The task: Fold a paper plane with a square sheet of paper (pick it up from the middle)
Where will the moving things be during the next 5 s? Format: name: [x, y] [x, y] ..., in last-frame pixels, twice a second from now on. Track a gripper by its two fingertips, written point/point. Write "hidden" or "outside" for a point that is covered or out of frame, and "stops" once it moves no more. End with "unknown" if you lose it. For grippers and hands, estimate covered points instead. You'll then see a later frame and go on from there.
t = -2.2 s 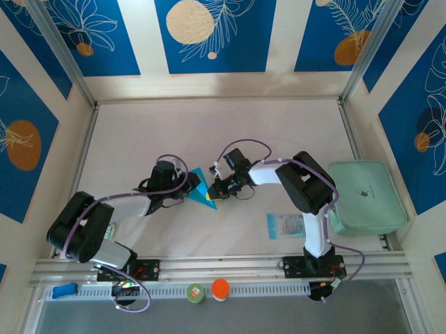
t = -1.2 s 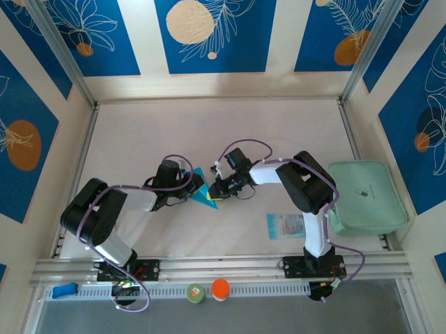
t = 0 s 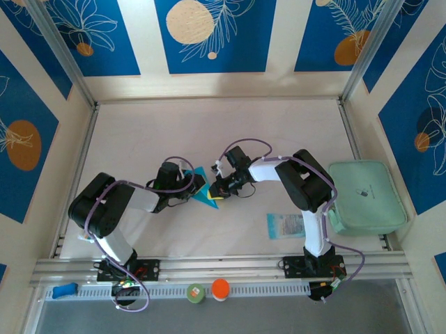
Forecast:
robot's right gripper: [211, 197]/[211, 197] [211, 197]/[211, 197] [211, 197]/[211, 197] [214, 196]/[215, 197] [217, 191]/[219, 191] [209, 196]/[210, 196] [209, 198]/[209, 198] [211, 201]/[211, 201] stops

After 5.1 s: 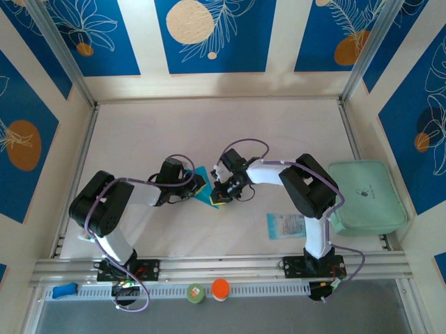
robot's left gripper: [202, 187]/[204, 184] [202, 187]/[205, 184] [202, 187]/[205, 184] [202, 187]/[205, 184] [202, 187]/[205, 183] [196, 181]/[201, 178] [195, 180]/[200, 177] [195, 180]/[200, 176] [187, 172]/[192, 169] [173, 160]/[178, 156] [194, 178]/[197, 175]

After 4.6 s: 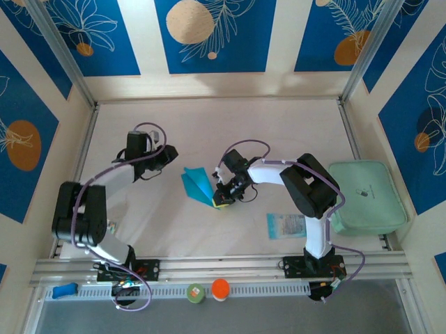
robot's left gripper: [173, 157]/[178, 154] [198, 180]/[201, 178] [200, 184]/[203, 182] [199, 185]/[202, 183] [200, 184]/[203, 181] [202, 185]/[205, 182] [201, 186]/[204, 184] stops
robot's right gripper: [217, 206]/[217, 206] [217, 207]/[217, 207] [218, 207]/[218, 207] [213, 195]/[213, 195] [215, 197]/[215, 197] [215, 197]/[215, 197] [210, 199]/[210, 199] [212, 200]/[212, 200] [219, 206]/[219, 206] [222, 207]/[222, 207] [223, 204]/[223, 204]

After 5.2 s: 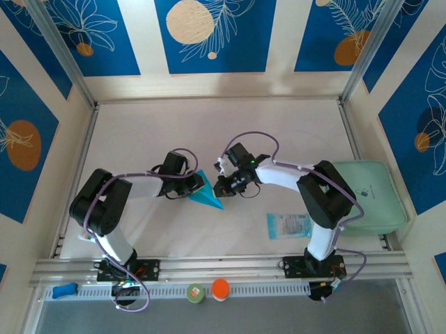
folded blue paper: [200, 189] [200, 189] [200, 189] [200, 189] [200, 189] [200, 189] [200, 188] [201, 188] [201, 188] [200, 188] [202, 177]
robot's left gripper: [200, 187]/[202, 185] [200, 186]/[203, 184] [207, 190]/[210, 188] [208, 194]/[210, 193] [196, 188]/[199, 186] [181, 179]/[183, 177] [169, 164]/[173, 161] [169, 184]/[176, 176] [169, 183]/[177, 174] [170, 182]/[178, 173] [174, 182]/[183, 172]
robot's right gripper: [216, 196]/[216, 196] [217, 201]/[217, 201] [218, 201]/[218, 201] [218, 201]/[218, 201] [219, 202]/[219, 202] [219, 202]/[219, 202] [218, 199]/[219, 198] [205, 174]/[212, 174] [204, 180]/[209, 180] [204, 183]/[206, 182] [206, 174]/[206, 174]

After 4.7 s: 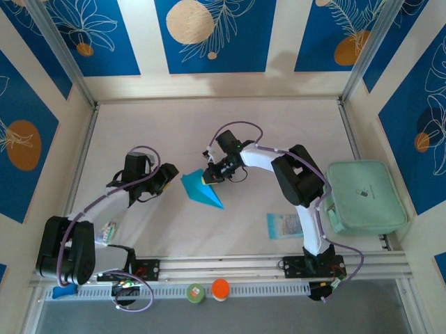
folded blue paper: [199, 188] [204, 169] [203, 169] [203, 166] [204, 164] [195, 162] [177, 163] [171, 165] [178, 166] [185, 169] [192, 170]
robot's left gripper: [170, 182]/[178, 173] [185, 179]/[193, 169] [201, 167]/[206, 161] [204, 160]/[206, 157] [204, 158]/[205, 156] [202, 158]/[203, 158] [182, 154]/[183, 154] [179, 159]/[180, 160] [184, 163]/[186, 164] [191, 165]/[195, 167] [215, 176]/[226, 177]
robot's right gripper: [205, 183]/[205, 183] [206, 163]/[206, 163] [208, 159]/[208, 159] [208, 157]/[208, 157] [209, 156]/[209, 157] [225, 146]/[230, 150] [246, 147]/[256, 151] [256, 150]/[266, 154] [259, 152]/[269, 157] [258, 153]/[268, 158] [263, 155]/[272, 161]

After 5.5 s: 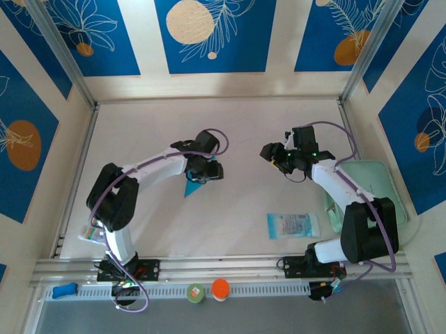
folded blue paper: [199, 172] [200, 172] [208, 174] [222, 182] [222, 182] [222, 182] [223, 181] [225, 179] [229, 178] stops
robot's left gripper: [209, 178]/[219, 177] [195, 174]/[203, 172] [203, 177]/[209, 175] [217, 185]/[221, 183] [217, 185]/[221, 183] [217, 185]/[221, 183] [217, 184]/[221, 183] [211, 180]/[220, 178] [218, 185]/[230, 194] [225, 185]/[231, 194] [226, 186]/[229, 190]
robot's right gripper: [262, 155]/[272, 162] [259, 158]/[268, 165] [251, 164]/[260, 170] [236, 185]/[242, 190] [233, 187]/[239, 192] [229, 184]/[234, 188] [230, 186]/[232, 187] [234, 182]/[234, 182] [237, 179]/[237, 179] stops

